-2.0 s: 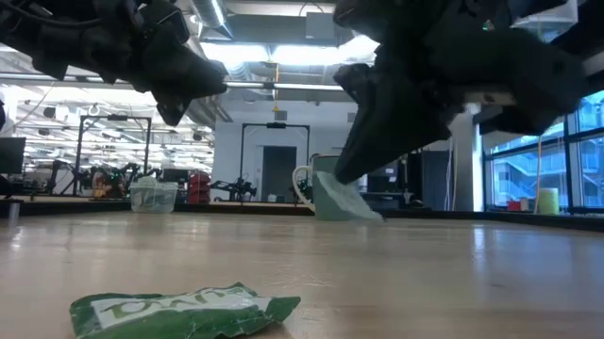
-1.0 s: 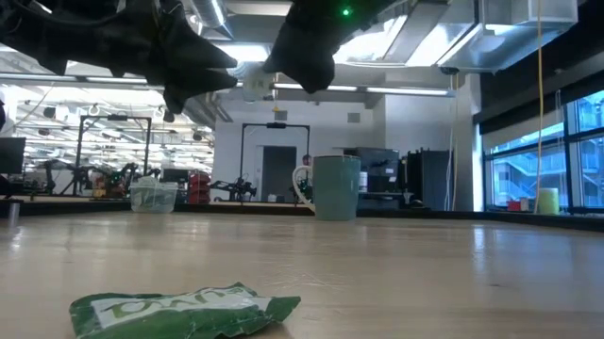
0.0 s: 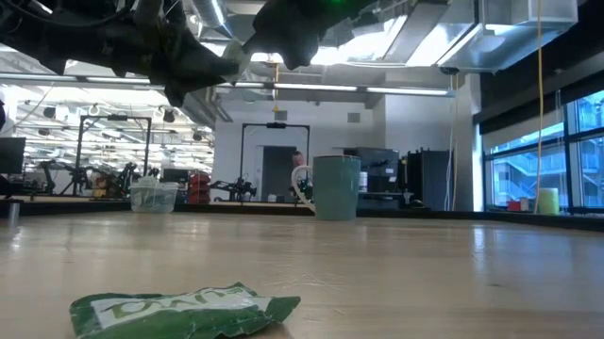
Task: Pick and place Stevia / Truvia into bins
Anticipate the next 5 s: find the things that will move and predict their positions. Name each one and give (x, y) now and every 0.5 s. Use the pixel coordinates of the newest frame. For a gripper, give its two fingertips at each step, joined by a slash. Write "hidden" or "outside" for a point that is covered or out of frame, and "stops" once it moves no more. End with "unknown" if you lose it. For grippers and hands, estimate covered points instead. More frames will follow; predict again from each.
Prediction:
pale green sweetener packet: (236, 62) (233, 70) (214, 105) (173, 140) (157, 176) (152, 189) (152, 196) stops
robot's left gripper: (238, 76)/(239, 71) (236, 84)/(236, 83) (207, 115)/(207, 115) (166, 130)/(167, 130) (154, 165)/(154, 166) (147, 186)/(148, 187) (153, 181)/(155, 186) (157, 170)/(161, 176) (190, 135)/(195, 137) (207, 116)/(209, 112) (149, 87)/(129, 68)
robot's right gripper: (248, 47)/(248, 47) (283, 66)/(285, 62) (357, 92)/(358, 91) (363, 108)/(365, 107) (364, 108)/(365, 107) (364, 109)/(365, 108) (364, 108)/(365, 108) (364, 109)/(365, 108) stops

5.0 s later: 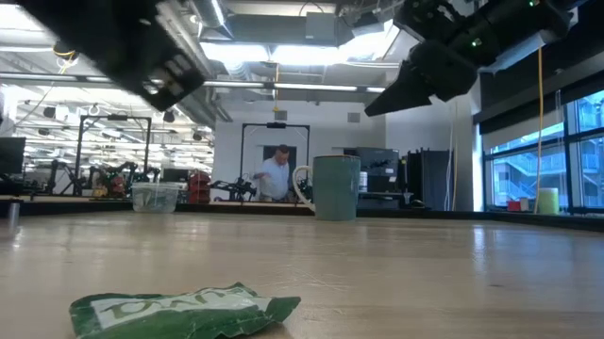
green and white sweetener packet: hidden hidden hidden hidden hidden (89, 178) (206, 134) (179, 141) (161, 162) (159, 178) (159, 188)
robot's left gripper: (149, 87)/(129, 68) outside outside outside outside (116, 166)/(115, 166) (206, 117)/(206, 117) (173, 130)/(173, 130) (156, 155)/(156, 155) (160, 178)/(160, 178) (163, 181)/(163, 181)
robot's right gripper: (366, 113)/(367, 111) (366, 112)/(367, 112) (366, 112)/(368, 112) (368, 115)/(369, 115) (368, 115)/(369, 115) (368, 115)/(369, 114) (367, 116)/(368, 115) (365, 125)/(366, 124) (364, 137)/(366, 135) stops

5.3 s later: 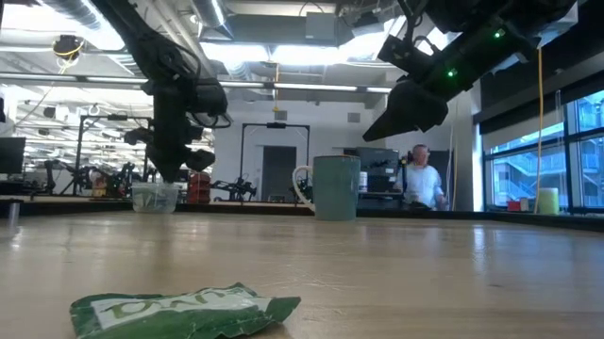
green Truvia packet: (181, 315) (181, 315) (181, 315) (181, 315) (181, 315) (181, 315) (181, 315) (181, 315) (181, 315) (182, 306) (183, 264)
robot's left gripper: (170, 182)/(170, 182) (171, 172)/(171, 172) (160, 174)/(160, 174) (148, 172)/(153, 175) (179, 150)/(184, 153) (244, 130)/(247, 128) (208, 67)/(197, 52) (225, 105)/(209, 88) (272, 147)/(227, 123) (244, 277)/(204, 281) (213, 328)/outside
robot's right gripper: (364, 138)/(366, 136) (364, 138)/(366, 136) (364, 138)/(366, 136) (364, 138)/(366, 136) (364, 138)/(365, 136) (351, 111)/(348, 113) (353, 100)/(347, 105) (353, 124)/(347, 128) (356, 130)/(350, 133) stops

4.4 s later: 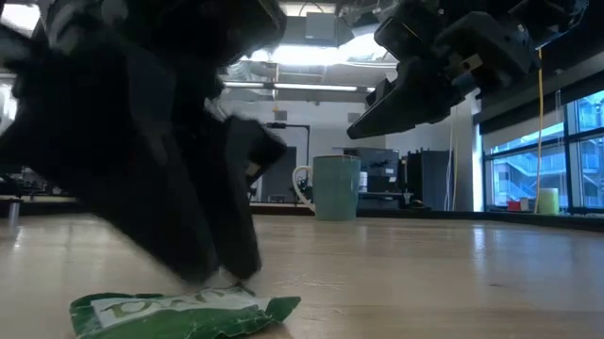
green Truvia packet: (181, 315) (183, 272) (185, 230) (187, 187) (216, 91) (173, 122) (162, 149) (159, 162) (156, 175) (155, 187) (156, 192)
robot's left gripper: (248, 255)/(210, 255) (224, 307)/(197, 317) (189, 337)/outside (203, 171)/(203, 171) (215, 83)/(215, 83) (169, 116)/(169, 116) (160, 146)/(160, 146) (154, 166)/(154, 166) (156, 169)/(156, 169) (154, 180)/(154, 180) (153, 176)/(160, 177)
robot's right gripper: (357, 130)/(351, 133) (356, 131)/(350, 134) (356, 131)/(350, 134) (357, 133)/(351, 135) (358, 134)/(352, 137) (351, 123)/(344, 125) (350, 122)/(343, 123) (350, 122)/(343, 123) (352, 126)/(345, 127) stops

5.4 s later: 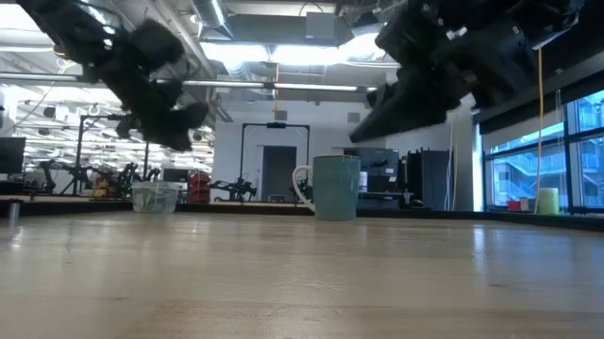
robot's left gripper: (182, 154)/(188, 154) (196, 99)/(199, 96) (176, 72)/(177, 69) (159, 67)/(159, 64) (158, 93)/(158, 90) (161, 86)/(161, 83) (157, 75)/(155, 73) stops
robot's right gripper: (357, 134)/(351, 135) (377, 125)/(371, 130) (433, 91)/(427, 97) (454, 95)/(449, 101) (462, 80)/(457, 86) stops

